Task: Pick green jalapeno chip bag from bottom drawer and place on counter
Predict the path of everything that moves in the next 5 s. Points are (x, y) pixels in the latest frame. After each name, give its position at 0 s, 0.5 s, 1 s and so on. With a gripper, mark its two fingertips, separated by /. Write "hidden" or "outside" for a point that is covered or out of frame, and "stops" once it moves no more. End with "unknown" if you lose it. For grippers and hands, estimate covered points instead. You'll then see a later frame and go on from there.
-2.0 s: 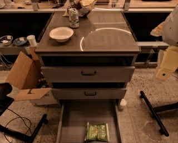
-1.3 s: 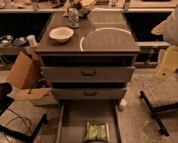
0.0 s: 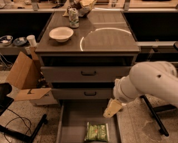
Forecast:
robot gripper: (106, 116)/(116, 81) (103, 112)/(115, 77) (100, 116)/(112, 83) (95, 121)/(106, 90) (91, 125)/(101, 97) (90, 125)/(100, 100) (91, 126)/(100, 102) (96, 132)/(106, 109) (101, 137)/(111, 115) (103, 140)/(112, 120) (101, 141)/(110, 122)

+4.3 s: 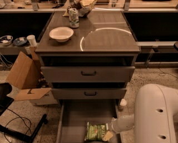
robot gripper: (103, 140)/(113, 119) (102, 141)/(111, 121) (100, 142)/(108, 124) (98, 142)/(106, 126) (97, 142)/(101, 131) (97, 142)/(100, 133) (96, 142)/(100, 132) (96, 142)/(100, 130) (96, 142)/(103, 122) (96, 142)/(104, 124) (97, 142)/(104, 124)

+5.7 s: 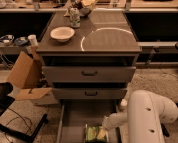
green jalapeno chip bag: (96, 134) (96, 134) (96, 134) (96, 134) (96, 134) (96, 134) (96, 133) (97, 131) (99, 126) (102, 112) (103, 107)
robot gripper: (98, 139)/(105, 117) (98, 137)/(104, 116) (97, 140)/(104, 119) (97, 142)/(104, 122) (97, 142)/(104, 124) (96, 140)/(103, 125) (96, 137)/(101, 127) (97, 135)/(101, 127) (100, 129)/(103, 121) (103, 114)/(105, 107) (105, 108)/(107, 101)

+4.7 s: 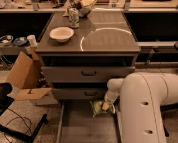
green jalapeno chip bag: (102, 108) (103, 106) (105, 105) (106, 100) (109, 83) (113, 63) (115, 53) (116, 49) (119, 42) (127, 29) (125, 25)
robot gripper: (104, 109)/(106, 102) (105, 108)/(108, 100) (107, 106)/(109, 99) (108, 101)/(111, 94) (110, 83)/(114, 76) (112, 62)/(119, 55) (114, 55)/(121, 46) (115, 51)/(122, 41) (118, 43)/(124, 34) (127, 29)/(133, 22) (125, 24)/(131, 19)

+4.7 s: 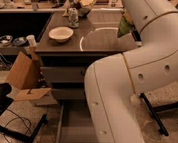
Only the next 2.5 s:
green jalapeno chip bag: (130, 25) (123, 24) (116, 23) (112, 23) (113, 29) (112, 35)
robot gripper: (130, 24)/(136, 18) (123, 25)/(129, 19) (116, 25)/(123, 20) (113, 26)/(119, 21) (113, 27)/(122, 20) (112, 27)/(124, 20)

